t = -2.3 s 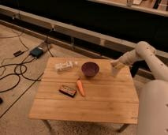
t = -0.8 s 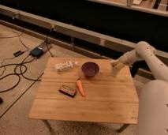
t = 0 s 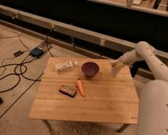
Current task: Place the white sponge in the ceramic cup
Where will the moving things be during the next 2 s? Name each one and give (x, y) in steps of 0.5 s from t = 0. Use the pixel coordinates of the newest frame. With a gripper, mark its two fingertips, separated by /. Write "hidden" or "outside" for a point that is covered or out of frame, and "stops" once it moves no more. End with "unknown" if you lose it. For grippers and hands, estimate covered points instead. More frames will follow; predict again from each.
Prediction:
robot's right gripper: (113, 71)/(115, 63) (113, 72)/(115, 62) (114, 73)/(116, 61) (112, 71)/(114, 58) (113, 72)/(114, 59)

